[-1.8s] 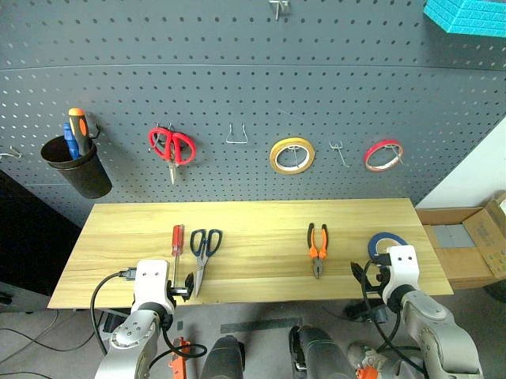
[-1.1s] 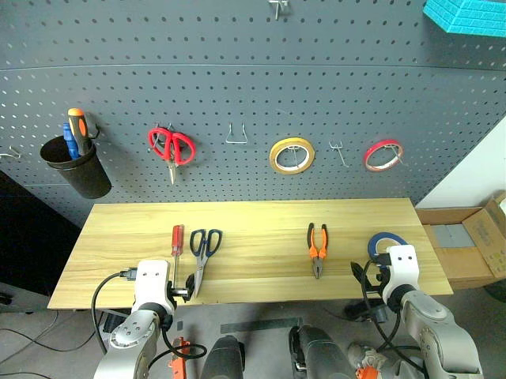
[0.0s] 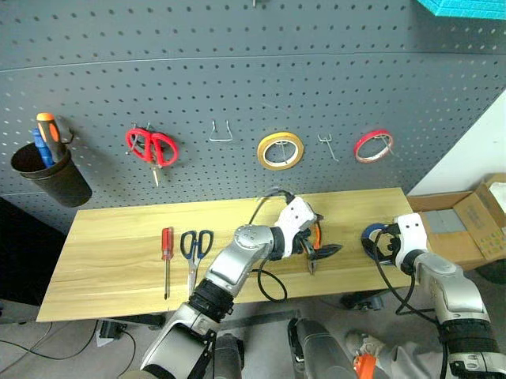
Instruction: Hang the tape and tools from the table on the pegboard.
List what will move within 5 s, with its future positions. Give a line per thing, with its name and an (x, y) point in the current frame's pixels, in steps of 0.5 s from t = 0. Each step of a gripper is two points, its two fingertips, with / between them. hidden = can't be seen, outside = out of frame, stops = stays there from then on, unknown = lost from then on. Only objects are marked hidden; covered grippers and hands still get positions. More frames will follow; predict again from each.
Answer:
blue tape roll: (380, 239) (378, 227) (379, 226) (372, 228) (353, 206) (334, 185) (324, 175) (323, 165) (322, 154) (324, 149) (331, 148)
orange-handled pliers: (311, 246) (310, 237) (310, 235) (308, 235) (307, 240) (306, 246) (307, 247) (308, 243) (309, 239) (300, 223) (276, 188)
red-handled screwdriver: (167, 256) (160, 252) (159, 249) (158, 252) (162, 257) (165, 262) (167, 263) (166, 259) (165, 255) (166, 252) (168, 249)
left gripper: (323, 217)/(342, 246) (337, 225)/(352, 257) (326, 228)/(342, 259) (323, 225)/(338, 256) (304, 212)/(323, 238) (285, 198)/(308, 220) (271, 200)/(296, 221) (256, 219)/(279, 240) (240, 237)/(263, 259) (233, 245)/(256, 265) (227, 241)/(255, 259)
right gripper: (361, 238)/(398, 238) (351, 235)/(387, 233) (359, 228)/(378, 228) (360, 242)/(367, 238) (339, 224)/(346, 218) (319, 205)/(326, 198) (309, 206)/(319, 199) (305, 220)/(323, 215) (302, 234)/(326, 231) (291, 226)/(314, 223) (266, 196)/(291, 186)

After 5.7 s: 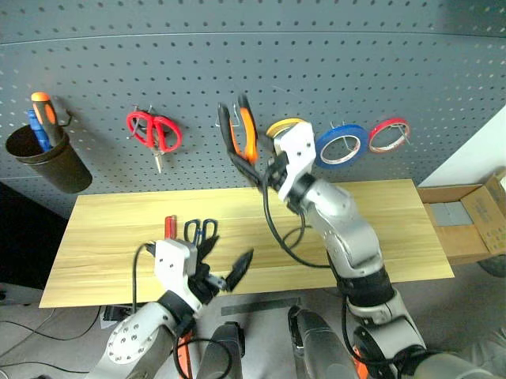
blue tape roll: (341, 146) (352, 148) (357, 147) (360, 145) (357, 145) (351, 143) (351, 141) (355, 142) (362, 144) (361, 152) (360, 157)
orange-handled pliers: (241, 138) (240, 59) (242, 88) (254, 95) (253, 95) (249, 93) (247, 92) (249, 91) (257, 93) (262, 102) (263, 109)
blue-handled scissors: (199, 245) (205, 241) (208, 238) (209, 238) (208, 238) (206, 237) (205, 237) (203, 232) (199, 206) (171, 146) (174, 135)
red-handled screwdriver: (170, 245) (175, 241) (179, 237) (180, 236) (180, 236) (177, 235) (176, 235) (177, 234) (181, 232) (185, 234) (187, 236)
left gripper: (219, 235)/(253, 249) (193, 172)/(231, 181) (190, 159)/(228, 168) (186, 172)/(227, 180) (164, 225)/(211, 225) (171, 248)/(216, 249) (177, 251)/(213, 254) (192, 250)/(198, 252) (181, 228)/(187, 230) (158, 175)/(165, 177) (161, 164)/(168, 166)
right gripper: (230, 153)/(258, 133) (221, 77)/(258, 56) (223, 105)/(257, 87) (226, 134)/(265, 114) (248, 192)/(270, 180) (246, 233)/(239, 276) (246, 233)/(239, 274) (252, 221)/(243, 261) (264, 183)/(247, 221) (259, 155)/(237, 191) (262, 148)/(236, 182)

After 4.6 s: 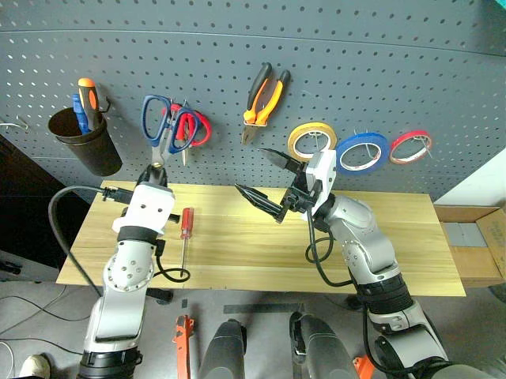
blue tape roll: (361, 154) (358, 157) (352, 157) (349, 159) (348, 159) (349, 151) (351, 142) (354, 137) (364, 139) (371, 145) (372, 152)
orange-handled pliers: (263, 103) (263, 109) (261, 111) (259, 113) (258, 113) (252, 103) (248, 91) (247, 85) (255, 84) (267, 87) (276, 93)
blue-handled scissors: (166, 134) (172, 135) (169, 139) (180, 148) (182, 144) (174, 138) (163, 130) (160, 126) (171, 121) (183, 120) (193, 123)
red-handled screwdriver: (186, 235) (187, 236) (186, 238) (185, 239) (184, 240) (180, 237) (176, 233) (174, 231) (164, 228) (105, 138) (41, 23)
left gripper: (153, 164)/(161, 166) (160, 165)/(167, 167) (158, 170)/(166, 172) (167, 179)/(179, 182) (158, 185)/(195, 192) (144, 206)/(189, 209) (145, 214)/(186, 215) (156, 220)/(184, 221) (159, 224)/(167, 226) (102, 143)/(110, 144) (40, 37)/(49, 36)
right gripper: (258, 149)/(235, 185) (262, 148)/(236, 183) (262, 150)/(237, 186) (263, 150)/(238, 186) (263, 151)/(237, 187) (240, 181)/(218, 219) (220, 204)/(203, 242) (221, 201)/(203, 238) (227, 187)/(206, 220) (222, 156)/(195, 184) (211, 126)/(179, 150)

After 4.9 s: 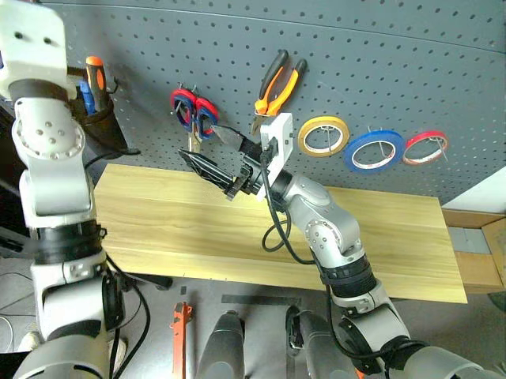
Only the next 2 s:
blue tape roll: (374, 152) (367, 152) (366, 153) (366, 154) (363, 155)
orange-handled pliers: (277, 92) (274, 95) (273, 96) (272, 98) (270, 100)
red-handled screwdriver: (36, 20) (58, 38) (66, 70) (85, 98) (88, 103)
left gripper: (34, 34)/(43, 34) (58, 50)/(67, 49) (55, 76)/(79, 72) (42, 89)/(114, 81) (51, 99)/(123, 92)
right gripper: (210, 126)/(179, 151) (213, 125)/(180, 149) (214, 125)/(180, 148) (231, 132)/(199, 157) (256, 143)/(228, 171)

